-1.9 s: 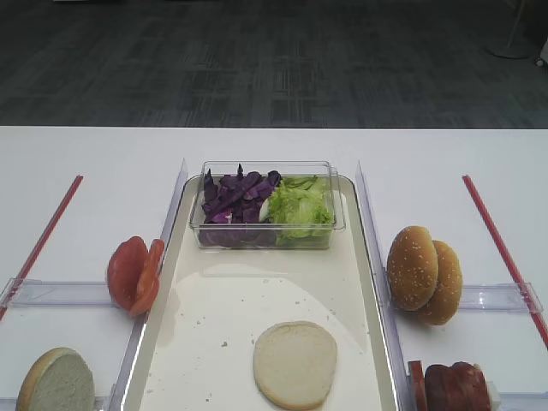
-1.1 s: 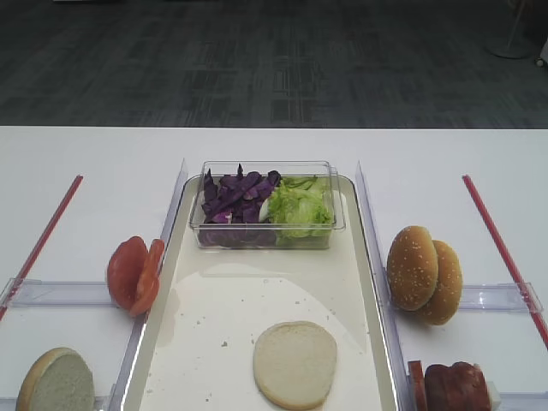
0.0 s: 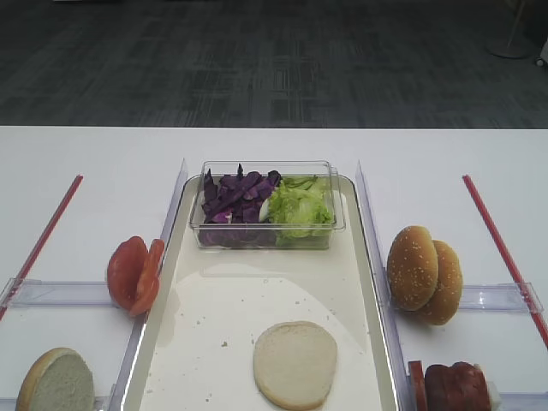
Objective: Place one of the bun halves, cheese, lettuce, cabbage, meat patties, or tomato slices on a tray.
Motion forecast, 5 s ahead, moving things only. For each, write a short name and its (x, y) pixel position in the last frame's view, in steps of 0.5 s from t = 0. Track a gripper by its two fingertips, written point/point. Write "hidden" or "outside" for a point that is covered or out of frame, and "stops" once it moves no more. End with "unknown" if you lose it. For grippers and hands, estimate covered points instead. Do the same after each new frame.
robot's right gripper: outside outside (519, 173)/outside (484, 152)/(539, 155) (463, 141)/(512, 144) (442, 152)/(488, 158) (386, 160)/(428, 160) (316, 161)/(355, 155) (283, 185)/(322, 176) (282, 201)/(319, 191) (278, 197)/(308, 188)

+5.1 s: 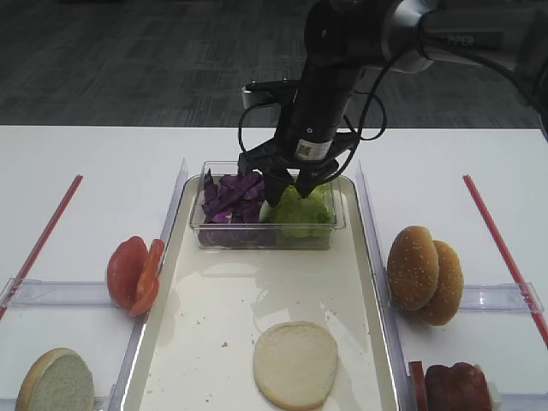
green lettuce leaf: (300, 207) (300, 208) (300, 210) (300, 210) (300, 210) (300, 211) (301, 207) (302, 200) (302, 180) (305, 165) (329, 197)
robot's right gripper: (279, 196)/(306, 188) (281, 203)/(304, 196) (284, 206)/(303, 200) (288, 205)/(299, 201) (290, 203)/(297, 200) (293, 206)/(295, 206) (292, 199)/(294, 198) (298, 185)/(300, 184) (306, 160)/(308, 159) (309, 142)/(311, 141) (333, 171)/(335, 170)

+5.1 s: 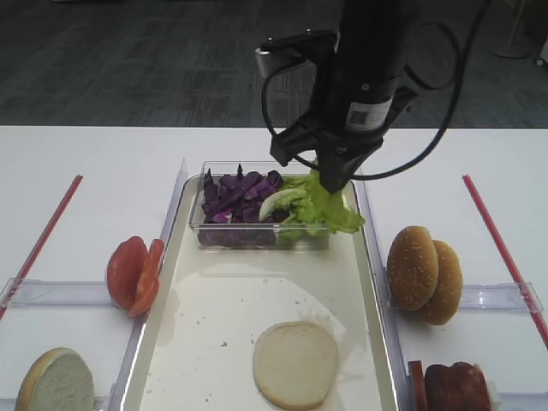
green lettuce leaf: (334, 203) (330, 272) (313, 330) (310, 353) (305, 352) (305, 363) (303, 365) (302, 363) stops
robot's right gripper: (335, 176)/(337, 175) (331, 255)/(334, 254) (311, 304)/(313, 302) (306, 326)/(308, 323) (297, 324)/(299, 322) (298, 340)/(300, 338) (298, 346)/(299, 344) (294, 345)/(298, 340) (286, 354)/(304, 333) (283, 354)/(304, 329) (266, 284)/(288, 262)

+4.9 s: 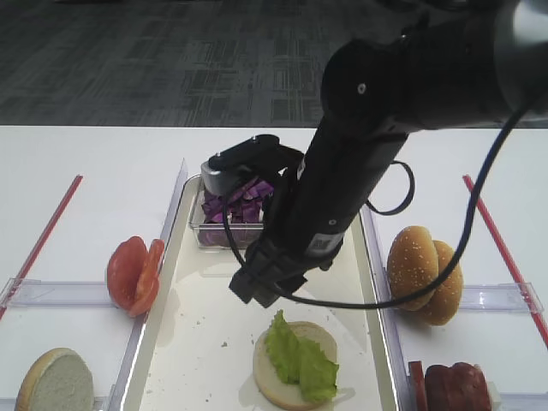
robot's right gripper: (266, 298)/(289, 276) (299, 222)/(322, 208) (377, 186)/(402, 178) (459, 182)/(490, 179) (490, 184)/(524, 182) (542, 216)/outside outside outside outside outside outside

